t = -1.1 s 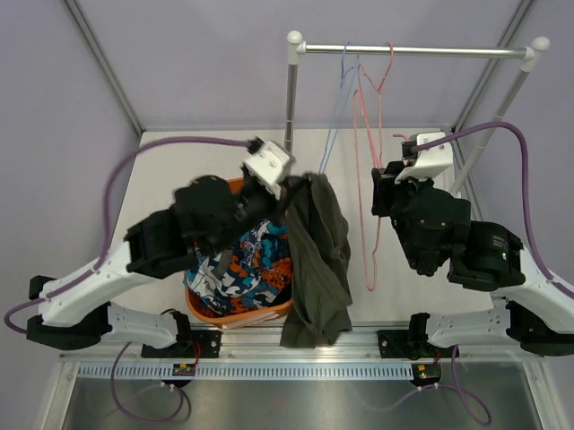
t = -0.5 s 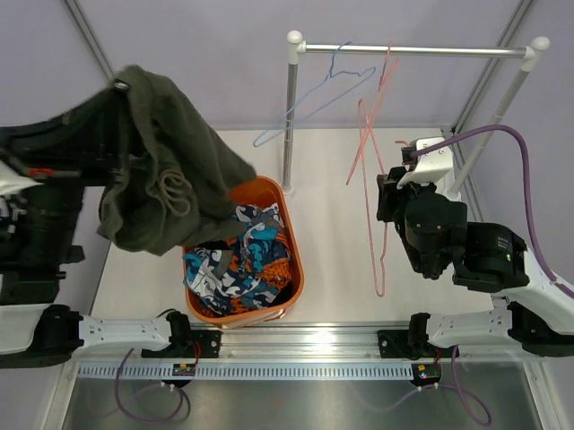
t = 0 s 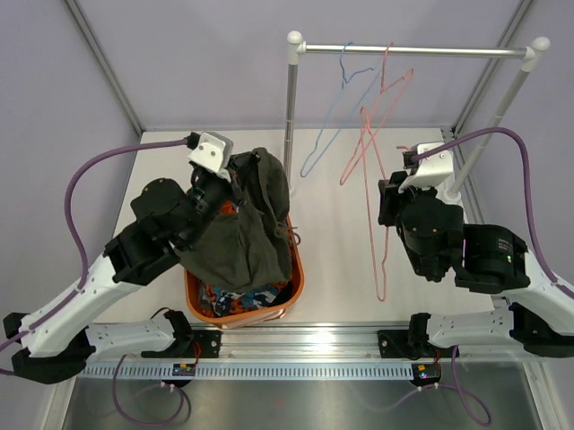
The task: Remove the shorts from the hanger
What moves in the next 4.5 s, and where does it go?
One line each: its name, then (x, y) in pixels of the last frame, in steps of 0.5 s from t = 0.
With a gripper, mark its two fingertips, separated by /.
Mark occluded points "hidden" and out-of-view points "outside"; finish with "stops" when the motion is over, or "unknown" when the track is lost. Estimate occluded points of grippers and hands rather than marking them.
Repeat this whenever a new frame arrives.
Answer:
olive green shorts: (246, 228) (246, 254) stops
pink wire hanger: (378, 196) (391, 199) (408, 192) (426, 147) (411, 117) (413, 102) (407, 99) (402, 107) (411, 118) (408, 109)
pink wire hanger: (377, 118) (371, 112) (369, 112) (376, 114) (371, 110) (378, 108) (379, 112) (371, 108) (380, 113) (376, 112)
robot's left gripper: (253, 154)/(253, 154) (241, 256)/(241, 256) (218, 235)/(243, 232) (203, 225)/(233, 230) (200, 242)/(229, 252) (202, 244)/(230, 256) (205, 245)/(232, 259) (207, 246)/(234, 259) stops
robot's right gripper: (382, 180)/(383, 180) (397, 182)/(398, 182) (409, 174)/(411, 174) (444, 125)/(445, 126) (422, 89)/(423, 90) (421, 75)/(422, 75) (412, 72)/(413, 72) (404, 83)/(405, 83) (394, 98)/(428, 102) (409, 158)/(441, 164)

